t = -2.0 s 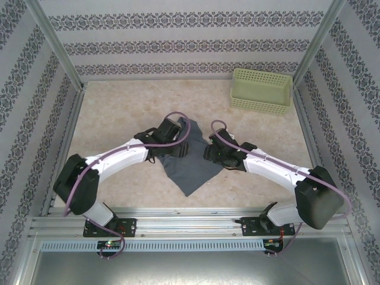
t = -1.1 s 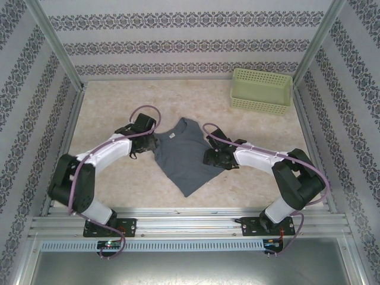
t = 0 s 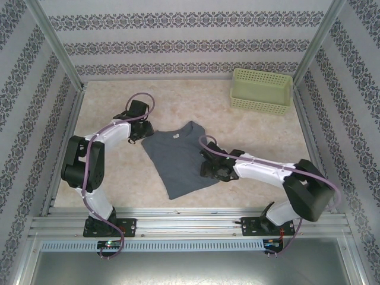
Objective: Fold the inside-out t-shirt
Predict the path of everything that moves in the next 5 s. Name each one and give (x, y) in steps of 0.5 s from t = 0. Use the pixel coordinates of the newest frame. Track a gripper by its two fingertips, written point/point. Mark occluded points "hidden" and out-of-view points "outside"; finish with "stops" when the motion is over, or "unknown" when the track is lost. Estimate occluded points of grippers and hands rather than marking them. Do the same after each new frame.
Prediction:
dark grey t-shirt: (182, 159) (182, 159) (182, 159) (182, 159) (184, 160) (186, 166) (184, 163) (181, 139) (179, 115) (179, 134) (180, 164)
robot's left gripper: (141, 135)/(149, 132) (143, 146)/(155, 141) (148, 153)/(159, 148) (150, 153)/(158, 149) (159, 147)/(165, 145) (166, 149)/(167, 148) (163, 151)/(163, 151) (161, 134)/(161, 134) (158, 96)/(158, 95) (160, 149)/(160, 148) (159, 173)/(159, 173)
robot's right gripper: (206, 172)/(218, 174) (206, 136)/(222, 141) (194, 135)/(209, 137) (191, 137)/(204, 138) (187, 140)/(195, 141) (195, 147)/(196, 147) (200, 152)/(200, 152) (200, 133)/(201, 133) (197, 94)/(197, 94) (200, 142)/(200, 142) (201, 167)/(201, 167)

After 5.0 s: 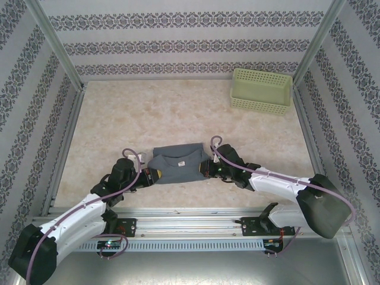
dark grey t-shirt: (180, 164) (180, 155) (180, 156) (179, 157) (179, 157) (179, 157) (179, 154) (179, 154) (179, 154) (179, 150) (179, 150)
robot's left gripper: (159, 173)/(159, 173) (159, 156)/(160, 156) (160, 158)/(161, 158) (157, 158)/(157, 158) (141, 154)/(149, 152) (151, 153)/(159, 151) (149, 148)/(157, 147) (146, 145)/(158, 142) (156, 147)/(159, 146) (146, 142)/(154, 138) (148, 150)/(160, 147)
robot's right gripper: (201, 167)/(201, 167) (201, 150)/(201, 150) (201, 153)/(201, 153) (198, 152)/(198, 152) (202, 146)/(214, 148) (194, 145)/(207, 145) (196, 143)/(207, 143) (194, 139)/(209, 138) (195, 148)/(207, 146) (196, 141)/(212, 140) (186, 151)/(203, 148)

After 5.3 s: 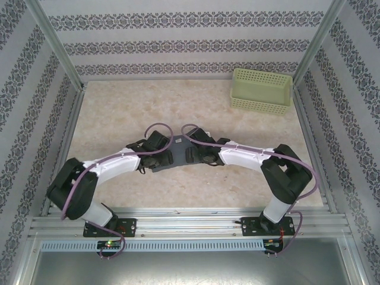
dark grey t-shirt: (179, 150) (171, 140) (163, 130) (153, 120) (132, 109) (121, 105) (117, 104) (113, 104) stops
robot's left gripper: (158, 161)/(169, 159) (140, 140)/(149, 137) (130, 123)/(142, 118) (152, 128)/(166, 126) (125, 117)/(141, 115) (108, 110)/(124, 109) (97, 113)/(118, 108) (93, 152)/(113, 143) (102, 138)/(122, 134) (110, 134)/(130, 133) (110, 134)/(130, 133)
robot's right gripper: (191, 156)/(207, 155) (172, 141)/(186, 142) (170, 122)/(186, 124) (195, 140)/(213, 142) (217, 150)/(235, 154) (234, 152)/(253, 157) (239, 149)/(259, 156) (255, 138)/(275, 144) (249, 133)/(270, 134) (247, 129)/(267, 130) (247, 129)/(267, 130)

